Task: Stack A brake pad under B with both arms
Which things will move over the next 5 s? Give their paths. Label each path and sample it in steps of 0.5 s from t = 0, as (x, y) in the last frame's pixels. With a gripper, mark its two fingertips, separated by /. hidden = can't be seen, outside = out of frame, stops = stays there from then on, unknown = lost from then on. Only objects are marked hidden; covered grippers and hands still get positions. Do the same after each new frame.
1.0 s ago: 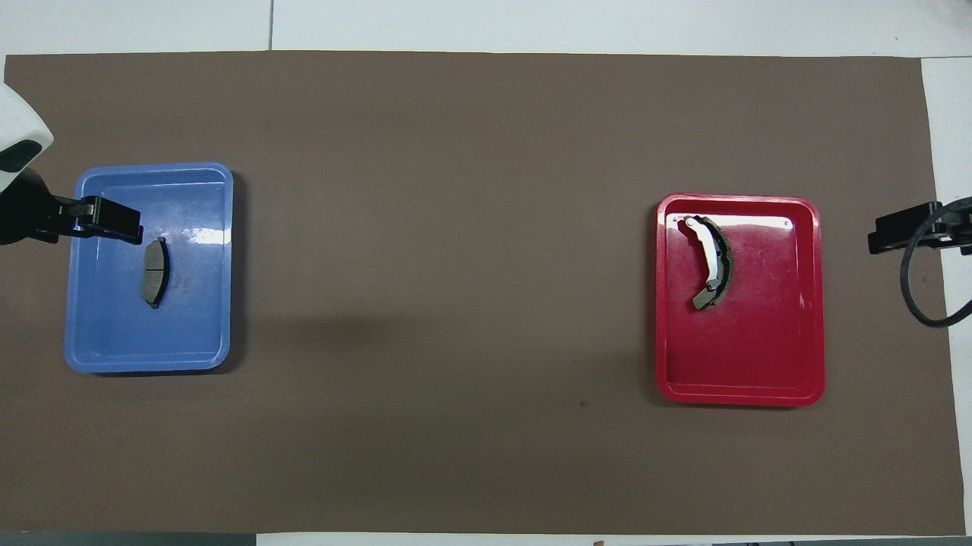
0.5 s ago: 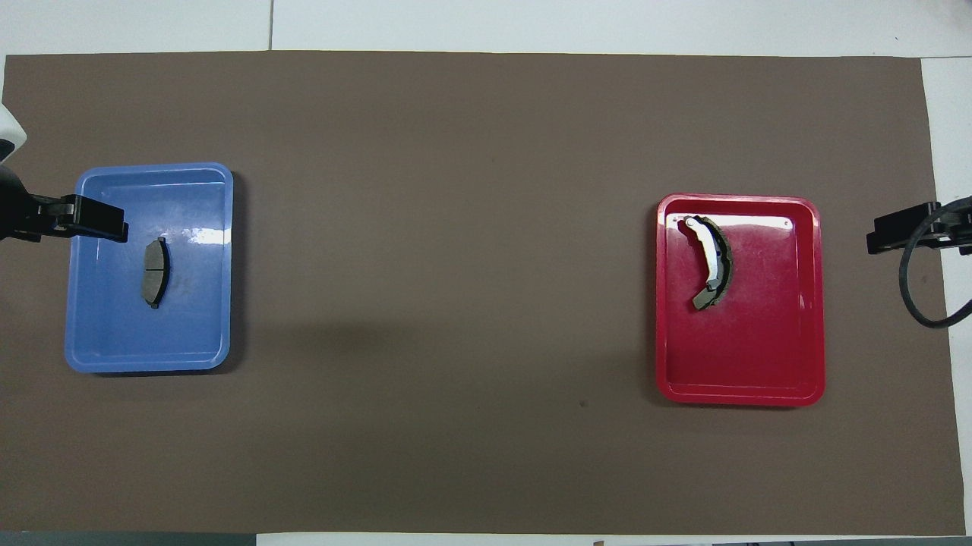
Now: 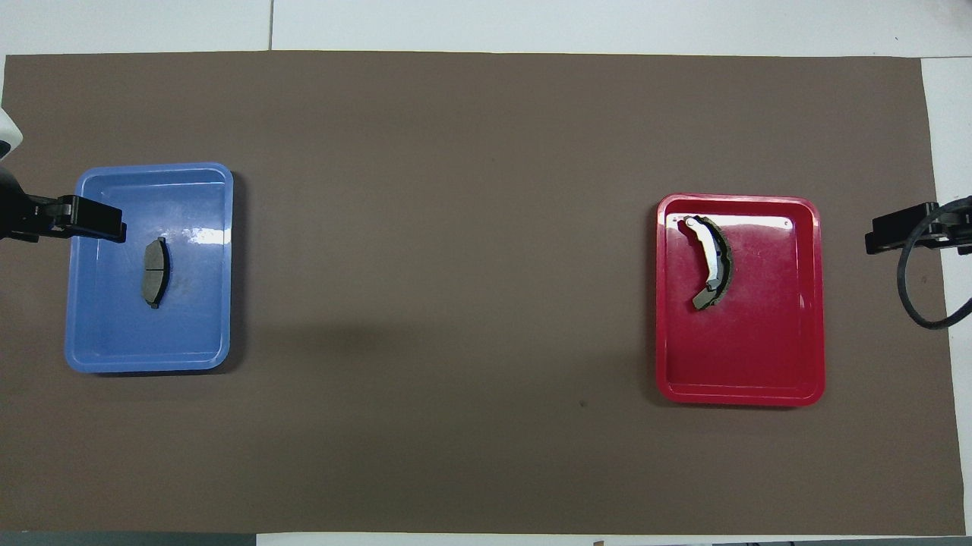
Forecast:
small dark grey brake pad: (155, 271) (155, 271) (155, 271) (155, 271) (155, 271) (155, 271) (163, 263) (260, 268) (381, 284) (415, 287) (415, 287)
curved brake shoe with silver rib: (711, 262) (711, 262) (711, 262) (711, 262) (711, 262) (711, 262) (709, 261) (718, 247) (745, 215) (736, 212) (705, 214)
robot's left gripper: (114, 231)/(32, 231) (113, 219)/(34, 220) (139, 225)/(74, 222) (162, 241)/(109, 238) (170, 264)/(122, 262) (164, 266)/(139, 265) (144, 255)/(120, 253) (274, 259)/(250, 260) (394, 270)/(371, 272) (427, 279)/(404, 280) (430, 270)/(378, 275)
robot's right gripper: (961, 243)/(874, 243) (913, 233)/(832, 235) (812, 248)/(749, 250) (747, 255)/(693, 255) (730, 263)/(693, 264) (728, 263)/(695, 263) (724, 264)/(699, 264) (732, 258)/(708, 258) (769, 216)/(741, 218) (768, 215)/(740, 217) (760, 215)/(732, 218)

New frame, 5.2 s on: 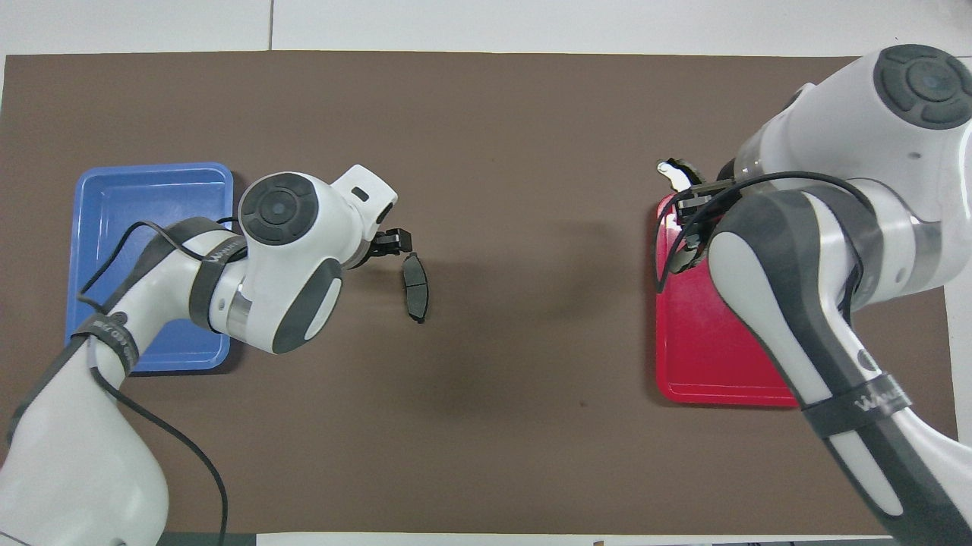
curved brake shoe with silver rib: (690, 215) (490, 261) (436, 274) (419, 281) (419, 288) stops
robot's left gripper: (389, 244)/(334, 251) (236, 227)/(172, 228) (114, 226)/(37, 229) (91, 235)/(9, 238) (93, 243)/(12, 246) stops
robot's right gripper: (706, 217)/(678, 221) (508, 266)/(481, 268) (439, 285)/(415, 288) (441, 280)/(418, 283) (437, 288)/(414, 292) (444, 289)/(406, 296) (596, 217)/(531, 220) (875, 255)/(792, 252) outside/(890, 287) outside/(914, 281) unknown

